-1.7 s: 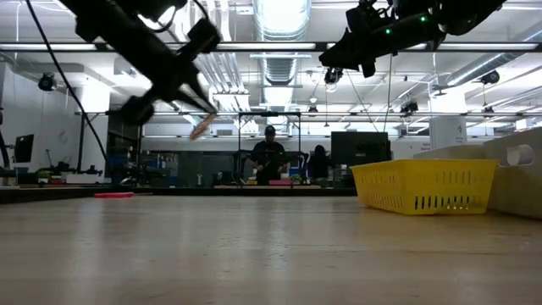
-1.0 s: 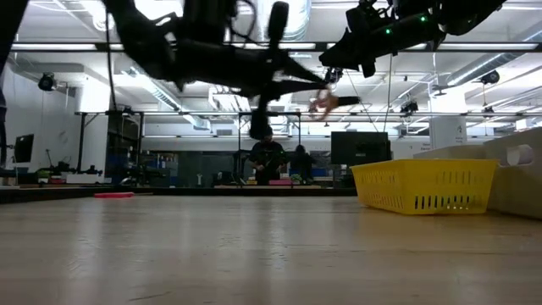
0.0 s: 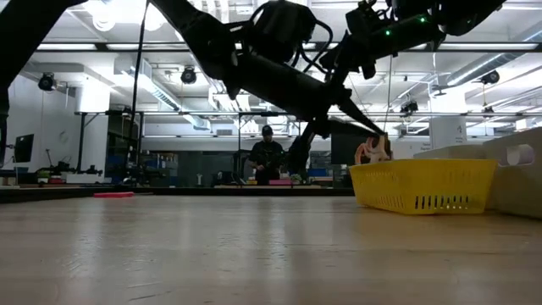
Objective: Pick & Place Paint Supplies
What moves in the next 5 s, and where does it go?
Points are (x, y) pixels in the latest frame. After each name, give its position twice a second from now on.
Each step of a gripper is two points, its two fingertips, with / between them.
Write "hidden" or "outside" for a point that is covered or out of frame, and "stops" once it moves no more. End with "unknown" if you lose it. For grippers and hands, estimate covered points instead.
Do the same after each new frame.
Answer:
robot's left gripper: (380, 133)/(380, 133) (373, 143)/(377, 138) (373, 142)/(378, 134) (336, 123)/(342, 116) (245, 120)/(251, 116) (165, 130)/(170, 131) (141, 137)/(146, 138) (101, 164)/(108, 167) (119, 175)/(126, 177) (110, 180)/(116, 181) (113, 192)/(119, 192)

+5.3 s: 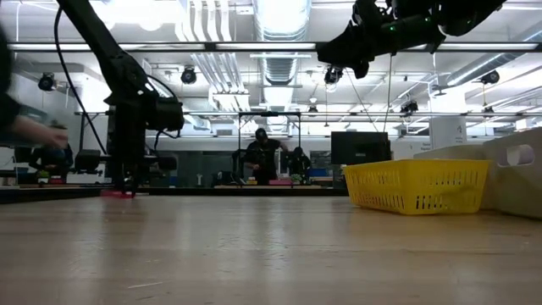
red-handled scissors: (119, 194) (132, 196) (144, 198) (147, 200) (148, 200) (150, 200) (154, 200) (158, 200) (160, 200) (160, 199) (179, 184)
robot's left gripper: (126, 196)/(133, 196) (138, 200)/(144, 200) (154, 203)/(161, 203) (158, 202)/(165, 201) (159, 202)/(166, 201) (157, 202)/(165, 200) (156, 183)/(163, 181) (141, 183)/(150, 181) (138, 188)/(146, 187) (139, 205)/(147, 204) (143, 204)/(143, 204)

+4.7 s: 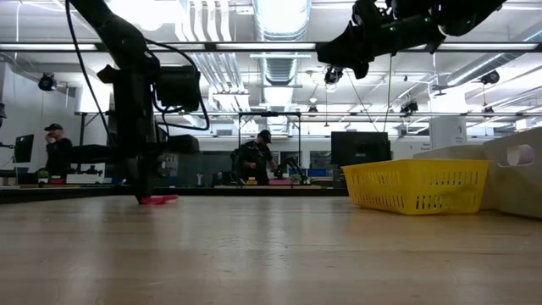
red-handled scissors: (159, 199) (192, 173) (228, 141) (269, 99) (320, 88) (393, 108) (389, 145) (388, 147) hidden hidden hidden
robot's left gripper: (142, 204)/(143, 204) (154, 198)/(154, 198) (220, 151)/(220, 151) (257, 112)/(257, 112) (303, 100)/(303, 100) (376, 125)/(376, 125) (370, 160)/(370, 160) (367, 164)/(369, 162) (366, 165)/(373, 158) (376, 130)/(382, 122) (369, 87)/(369, 86)

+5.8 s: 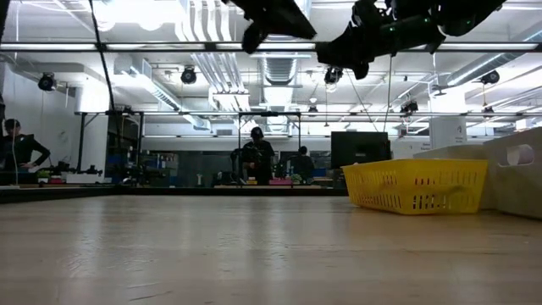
robot's left gripper: (313, 37)/(313, 37) (262, 11)/(262, 11) (181, 8)/(181, 8) (142, 24)/(142, 24) (135, 37)/(135, 37) (137, 50)/(137, 50) (139, 71)/(139, 71) (139, 76)/(139, 76) stops
robot's right gripper: (316, 53)/(317, 58) (316, 53)/(317, 58) (316, 53)/(317, 58) (316, 53)/(317, 58) (317, 53)/(317, 58) (317, 53)/(317, 58) (317, 53)/(317, 58) (317, 53)/(317, 58) (317, 53)/(317, 58) (315, 50)/(316, 57) (349, 24)/(350, 32)

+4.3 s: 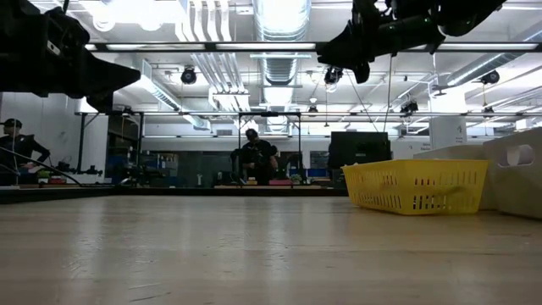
robot's right gripper: (316, 52)/(317, 58) (329, 37)/(329, 44) (377, 9)/(375, 17) (408, 16)/(405, 25) (425, 29)/(421, 37) (422, 53)/(417, 62) (422, 56)/(417, 66) stops

